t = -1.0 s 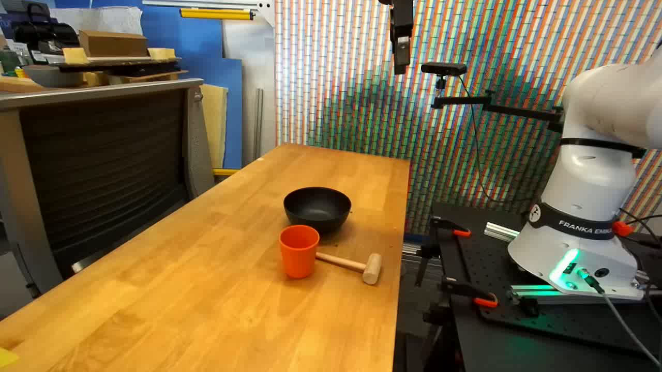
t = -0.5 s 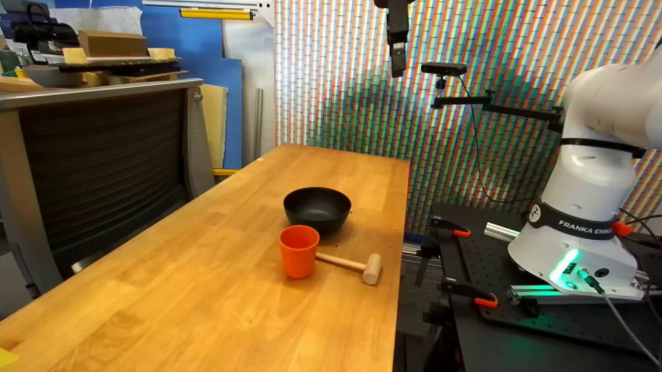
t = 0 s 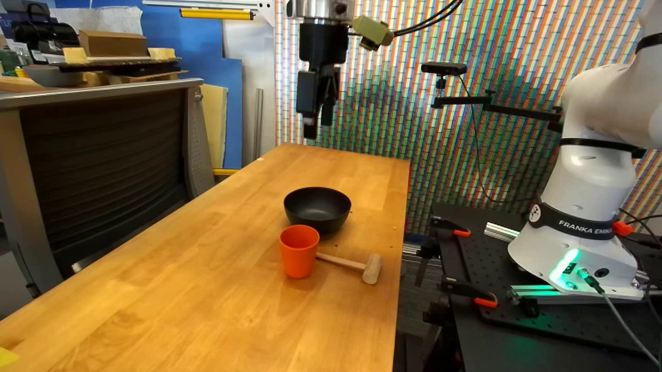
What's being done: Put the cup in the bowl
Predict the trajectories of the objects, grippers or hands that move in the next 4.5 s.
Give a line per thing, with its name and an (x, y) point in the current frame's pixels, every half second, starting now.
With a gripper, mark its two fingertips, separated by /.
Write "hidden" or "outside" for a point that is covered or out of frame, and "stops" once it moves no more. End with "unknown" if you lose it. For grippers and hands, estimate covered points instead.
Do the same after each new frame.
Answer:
orange cup: (299, 251) (299, 251) (299, 251) (298, 245) (293, 213) (289, 181) (299, 187) (312, 202) (321, 211) (323, 211)
gripper: (325, 126)/(310, 138) (318, 168)/(301, 191) (325, 207)/(307, 233) (318, 232)/(307, 247) (305, 232)/(304, 233) (298, 183)/(296, 184) (320, 157)/(318, 158) (330, 202)/(328, 203) (335, 193)/(321, 199) (333, 129)/(311, 139)

